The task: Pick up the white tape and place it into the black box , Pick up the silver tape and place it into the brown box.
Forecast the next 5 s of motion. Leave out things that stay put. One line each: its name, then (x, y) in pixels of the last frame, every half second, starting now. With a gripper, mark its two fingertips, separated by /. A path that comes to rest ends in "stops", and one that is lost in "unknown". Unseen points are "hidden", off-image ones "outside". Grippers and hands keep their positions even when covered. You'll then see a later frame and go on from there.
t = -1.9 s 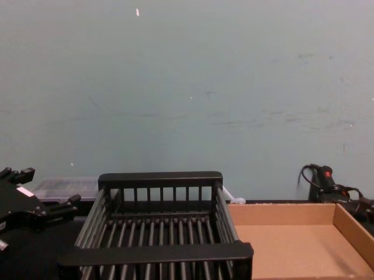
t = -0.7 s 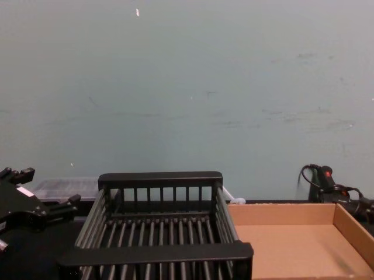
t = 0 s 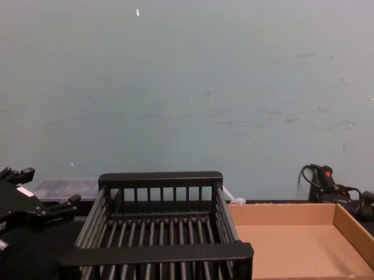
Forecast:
robot's right gripper: (367, 191)/outside outside outside (370, 277)/outside outside outside outside outside stops

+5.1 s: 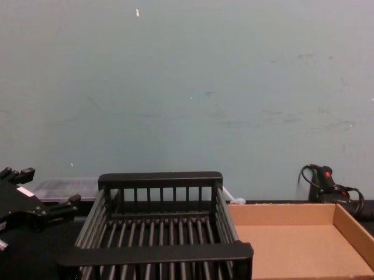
white tape roll: hidden hidden hidden hidden hidden (334, 279) (331, 254) (302, 221) (263, 205) (235, 197) (220, 195)
robot's right gripper: outside outside outside outside outside outside (343, 231)/(347, 228) (316, 198)/(320, 196) (277, 181)/(280, 179) (242, 173)/(246, 171) (213, 169)/(217, 166)

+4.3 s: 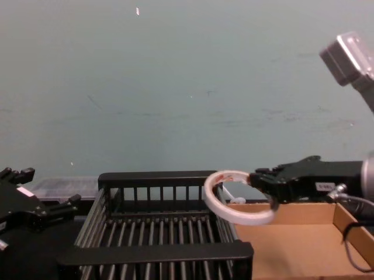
white tape roll: (241, 198) (226, 196) (210, 194) (195, 192) (184, 247) (182, 258) stops
robot's right gripper: (254, 174)/(257, 172) (222, 170)/(225, 167) (208, 168)/(211, 166) (208, 168)/(212, 166) (201, 172)/(216, 162) (193, 176)/(223, 158) (193, 176)/(226, 156) (217, 167)/(250, 148) (256, 193)/(289, 171) (268, 256)/(299, 226) outside/(297, 268)

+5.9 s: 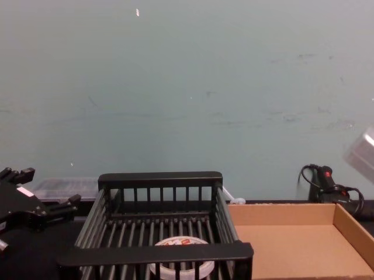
silver tape roll: hidden hidden hidden hidden hidden hidden hidden hidden hidden (308, 256) (307, 239)
robot's right gripper: outside outside outside outside outside outside outside outside (296, 277)/(301, 271) (314, 229)/(320, 226) (312, 217)/(318, 215)

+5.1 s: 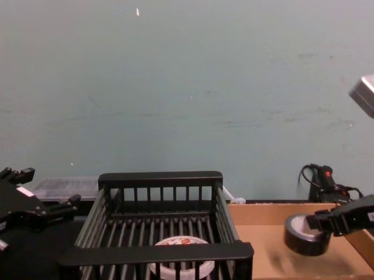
silver tape roll: (307, 235) (307, 234) (306, 255) (306, 261) stops
robot's right gripper: (311, 217)/(317, 215) (311, 216)/(317, 214) (303, 219)/(320, 212) (295, 223)/(328, 209) (295, 223)/(329, 208) (313, 188)/(354, 171) (346, 195)/outside (354, 203)/outside stops

